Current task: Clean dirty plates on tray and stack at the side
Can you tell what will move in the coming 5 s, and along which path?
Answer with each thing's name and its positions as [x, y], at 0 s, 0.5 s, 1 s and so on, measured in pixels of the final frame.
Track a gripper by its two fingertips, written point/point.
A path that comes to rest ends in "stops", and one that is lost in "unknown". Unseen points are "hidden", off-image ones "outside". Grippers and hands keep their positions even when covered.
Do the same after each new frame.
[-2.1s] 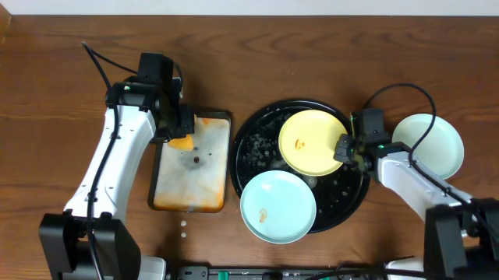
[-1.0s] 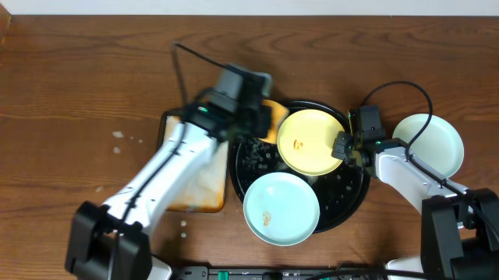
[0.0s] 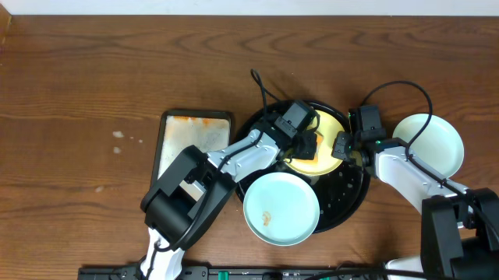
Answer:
orange sponge: [309, 146] [295, 138] [280, 127] [266, 116] [285, 125] [290, 135] [279, 131] [243, 132] [198, 137] [191, 150] [191, 154]
yellow plate: [312, 142] [312, 142] [313, 145] [313, 148] [313, 149] [313, 149] [311, 151] [314, 149] [320, 134] [320, 125] [326, 130]
robot's left gripper: [309, 146]/[310, 147] [288, 138]/[290, 138] [271, 123]/[273, 123] [246, 104]/[247, 104] [294, 127]/[295, 127] [289, 133]/[291, 133] [273, 114]/[275, 115] [240, 114]/[242, 114] [191, 131]/[194, 130] [190, 142]/[193, 141] [190, 142]/[194, 141]
robot's right gripper: [345, 148]/[345, 148] [345, 148]/[345, 148] [345, 148]/[345, 148] [347, 150]/[347, 150] [348, 151]/[348, 151] [347, 151]/[347, 151] [345, 153]/[345, 153] [349, 147]/[349, 147] [352, 116]/[352, 116] [337, 112]/[337, 112] [339, 114]/[339, 114]

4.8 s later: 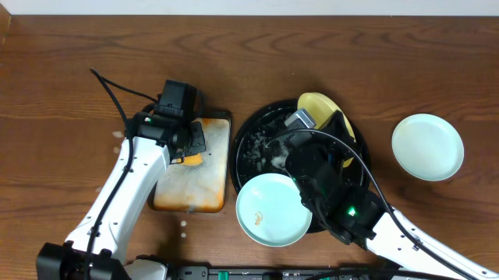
orange sponge: [191, 150] [192, 159] [193, 164] stops
yellow plate: [326, 130] [326, 130] [326, 130] [324, 133] [327, 132] [332, 130] [330, 134] [337, 131] [346, 133] [398, 137] [423, 148]
robot's left gripper: [190, 142]/[193, 141] [190, 142]/[194, 141] [188, 142]/[195, 140] [188, 141]/[196, 140] [188, 140]/[197, 138] [190, 140]/[198, 138] [190, 139]/[199, 137] stops
robot's right gripper: [338, 114]/[338, 114] [339, 113]/[339, 113] [341, 116]/[341, 116] [345, 116]/[345, 116] [341, 119]/[341, 119] [347, 117]/[347, 117] [345, 116]/[345, 116] [352, 112]/[352, 112] [379, 117]/[379, 117] [442, 134]/[442, 134] [465, 156]/[467, 159]

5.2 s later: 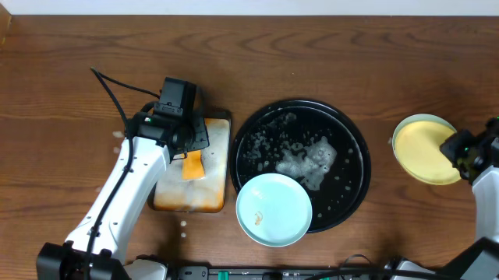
light blue plate: [274, 210] [274, 210] [274, 210] [276, 209] [289, 186] [299, 180] [302, 178] [293, 182] [284, 188] [285, 187] [292, 178]
robot's left gripper: [192, 137]/[201, 134] [190, 141]/[201, 138] [183, 143]/[201, 140] stops
robot's right gripper: [451, 143]/[460, 153] [380, 142]/[392, 148] [313, 175]/[327, 171] [309, 212]/[311, 212] [326, 163]/[326, 163] [330, 169]/[341, 170] [337, 153]/[341, 152] [332, 165]/[337, 165] [318, 166]/[327, 164] [311, 177]/[317, 175] [324, 169]/[325, 169]

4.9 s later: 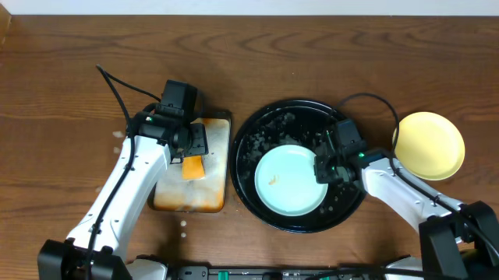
orange sponge: [193, 165] [193, 165] [193, 165] [194, 160] [198, 151] [199, 163] [198, 152] [256, 132] [293, 153] [302, 155] [296, 151]
light blue plate: [291, 180] [296, 173] [300, 166] [302, 164] [302, 164] [302, 163] [302, 163] [302, 163] [302, 163] [306, 159] [306, 158]
robot's left gripper: [181, 144]/[203, 140] [181, 144]/[203, 140] [184, 156]/[206, 152] [198, 160]/[200, 160] [201, 145]/[202, 144] [202, 162]/[204, 162] [202, 151]/[204, 151] [257, 132]/[259, 133] [303, 154]/[306, 155] [305, 156]/[308, 156] [283, 147]/[285, 148]
robot's right gripper: [322, 169]/[324, 169] [332, 166]/[333, 166] [334, 164]/[336, 165] [336, 164]/[337, 164] [337, 163]/[339, 164] stops

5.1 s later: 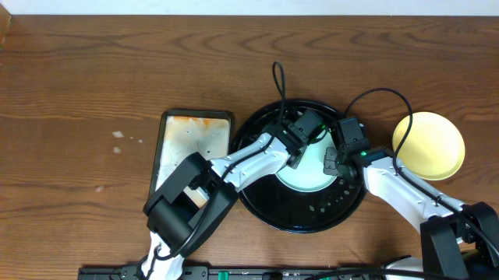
orange sponge: [295, 150] [279, 141] [226, 128] [211, 144] [196, 160] [193, 163] stops
robot's left gripper: [281, 147]/[284, 148] [265, 140]/[269, 142] [208, 122]/[216, 121] [186, 135]/[196, 133] [194, 143]/[208, 141] [179, 131]/[209, 128] stops
robot's right gripper: [340, 162]/[340, 162] [337, 162]/[337, 162] [337, 161]/[337, 161] [345, 147]/[346, 147] [330, 168]/[341, 168] [341, 154]/[341, 154] [342, 151]/[346, 151] [329, 168]/[332, 168] [337, 159]/[346, 160] [337, 167]/[341, 168] [341, 152]/[341, 152]

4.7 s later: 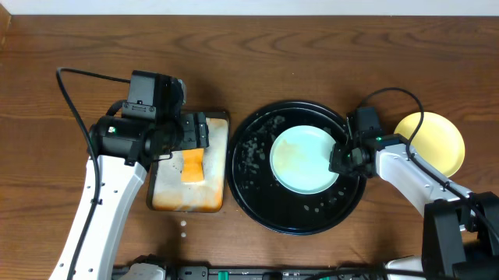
light blue plate: [305, 159] [315, 150] [324, 141] [328, 144] stops
robot's right gripper: [338, 165]/[338, 165] [347, 142]/[347, 142] [359, 131]/[359, 131] [348, 127]/[348, 127] [338, 130]/[338, 130] stops

